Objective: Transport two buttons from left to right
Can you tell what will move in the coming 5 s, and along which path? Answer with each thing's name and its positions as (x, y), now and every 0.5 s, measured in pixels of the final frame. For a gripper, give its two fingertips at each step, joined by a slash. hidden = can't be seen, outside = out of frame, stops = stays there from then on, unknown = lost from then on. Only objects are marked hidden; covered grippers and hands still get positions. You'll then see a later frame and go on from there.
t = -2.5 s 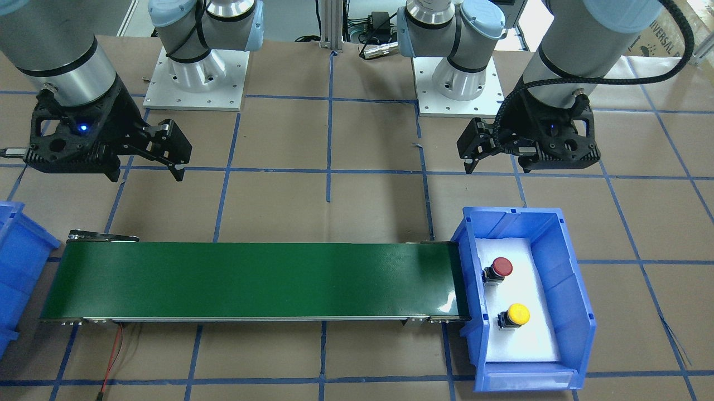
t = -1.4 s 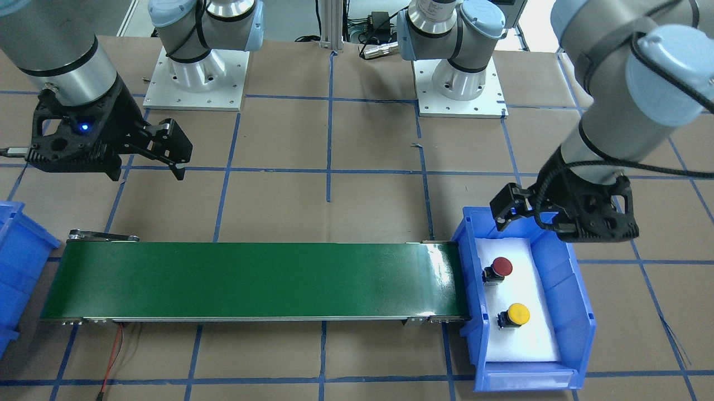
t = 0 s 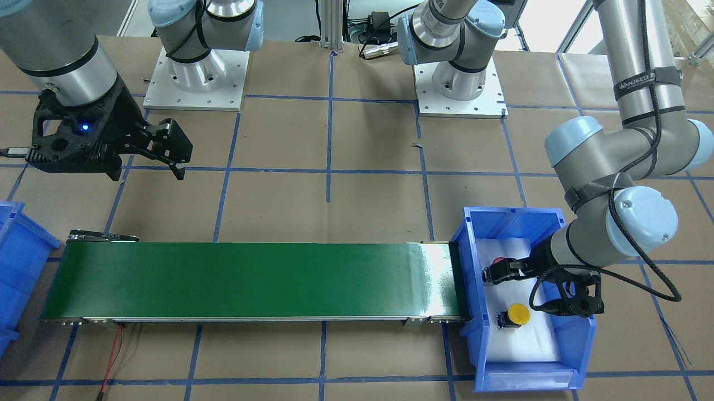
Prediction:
red push button: (498, 270) (498, 270) (498, 269) (501, 268) (521, 261) (498, 263) (467, 271) (435, 279) (418, 282) (413, 281) (407, 280)
robot's left gripper: (536, 278)/(495, 280) (526, 269)/(487, 273) (509, 268)/(483, 273) (507, 269)/(492, 272) (528, 258)/(512, 261) (512, 259)/(492, 259) (461, 276)/(441, 276) (434, 285)/(415, 286) (429, 280)/(411, 281) (446, 276)/(400, 282) (495, 288)/(448, 294)

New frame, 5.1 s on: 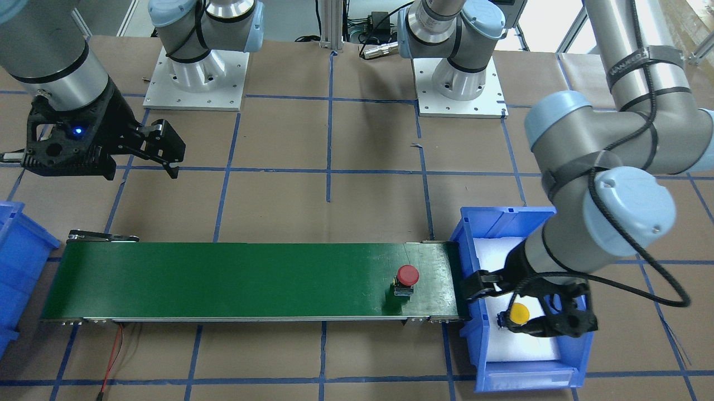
red push button: (406, 280) (399, 280) (391, 280) (383, 280) (377, 280) (369, 280) (362, 280) (354, 280) (347, 280) (340, 280) (333, 280)
yellow push button: (514, 316) (514, 316) (514, 316) (514, 316) (514, 316) (519, 316) (524, 315) (524, 296) (507, 266) (464, 274) (422, 281)
robot's left gripper: (513, 291)/(466, 297) (563, 304)/(518, 307) (550, 305)/(508, 308) (544, 311)/(505, 313) (542, 313)/(503, 314) (527, 313)/(500, 314) (522, 314)/(506, 314) (535, 301)/(518, 301) (507, 256)/(488, 256) (435, 273)/(417, 272) (421, 280)/(405, 279)
robot's right gripper: (176, 176)/(118, 178) (175, 176)/(117, 177) (175, 176)/(117, 177) (175, 176)/(117, 177) (176, 176)/(118, 177) (175, 176)/(117, 178) (162, 174)/(101, 177) (114, 172)/(50, 188) (116, 191)/(67, 227) (108, 218)/(79, 265) (111, 229)/(89, 274)

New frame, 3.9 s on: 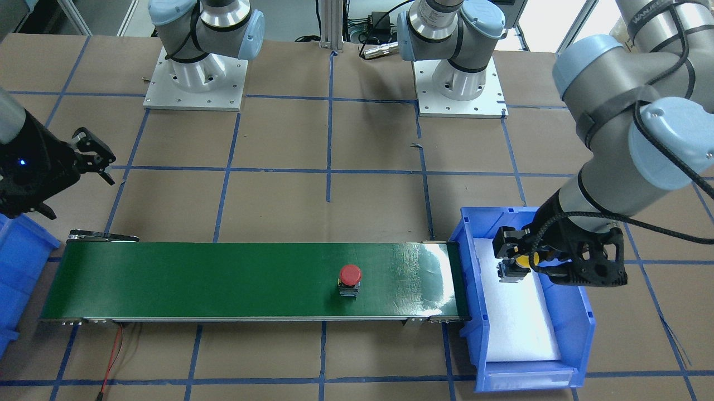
red push button: (349, 280) (342, 280) (335, 280) (328, 280) (321, 280) (313, 280) (306, 280) (299, 280) (292, 280) (284, 280) (277, 280)
yellow push button: (519, 264) (476, 272) (434, 279) (412, 283) (407, 282) (402, 282) (394, 281) (387, 281) (381, 281) (374, 281) (366, 281)
robot's left gripper: (522, 264)/(504, 263) (450, 267)/(432, 267) (422, 279)/(405, 278) (424, 281)/(402, 280) (447, 282)/(400, 281) (509, 256)/(457, 254) (557, 181)/(501, 179) (545, 159)/(491, 159) (546, 161)/(491, 161) (542, 165)/(487, 165) (539, 161)/(485, 161)
robot's right gripper: (112, 184)/(57, 214) (109, 209)/(75, 255) (111, 228)/(87, 274) stops

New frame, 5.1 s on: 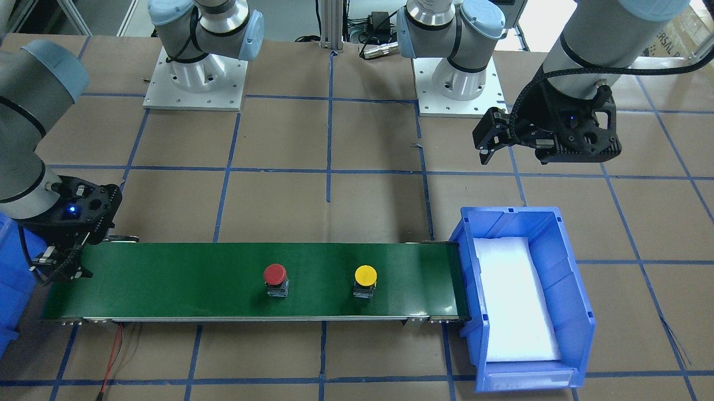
red push button: (276, 280) (269, 280) (263, 280) (255, 280) (248, 280) (241, 280) (233, 280) (226, 280) (218, 280) (211, 280) (204, 280)
yellow push button: (365, 281) (358, 281) (352, 281) (344, 281) (337, 281) (330, 281) (323, 281) (315, 281) (308, 281) (301, 281) (295, 281)
robot's right gripper: (112, 230)/(91, 275) (112, 230)/(90, 276) (114, 237)/(97, 282) (113, 248)/(98, 293) (111, 249)/(96, 294) (111, 248)/(96, 294) (110, 248)/(95, 294) (110, 248)/(94, 293) (111, 247)/(94, 293) (108, 248)/(91, 294) (104, 249)/(86, 296)

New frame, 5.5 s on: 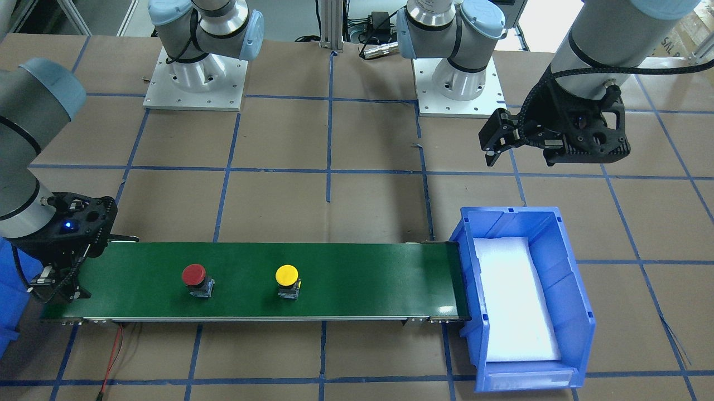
red push button: (197, 280) (190, 280) (182, 280) (174, 280) (166, 280) (158, 280) (151, 280) (143, 281) (137, 281) (130, 282) hidden
yellow push button: (288, 281) (280, 281) (273, 281) (266, 281) (258, 281) (250, 281) (241, 281) (234, 281) (226, 281) (219, 282) (211, 282)
robot's right gripper: (105, 250)/(88, 296) (100, 249)/(86, 296) (101, 252)/(87, 298) (107, 254)/(93, 300) (109, 254)/(94, 300) (121, 252)/(105, 297) (143, 252)/(130, 297) (147, 252)/(135, 297) (147, 254)/(136, 299) (133, 263)/(124, 293) (117, 269)/(110, 289)

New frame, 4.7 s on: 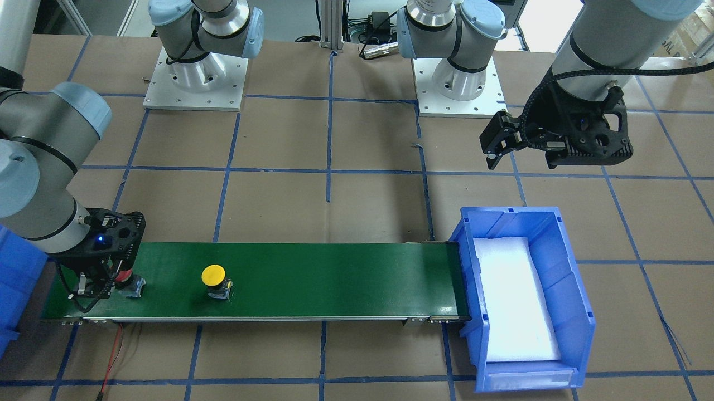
yellow push button: (216, 282) (208, 282) (200, 282) (192, 282) (184, 282) (176, 282) (169, 282) (161, 282) (153, 282) (145, 282) (137, 282)
robot's right gripper: (129, 267)/(122, 290) (99, 266)/(91, 286) outside outside outside outside outside outside (45, 265)/(21, 313) (99, 265)/(83, 312) (112, 263)/(98, 308)

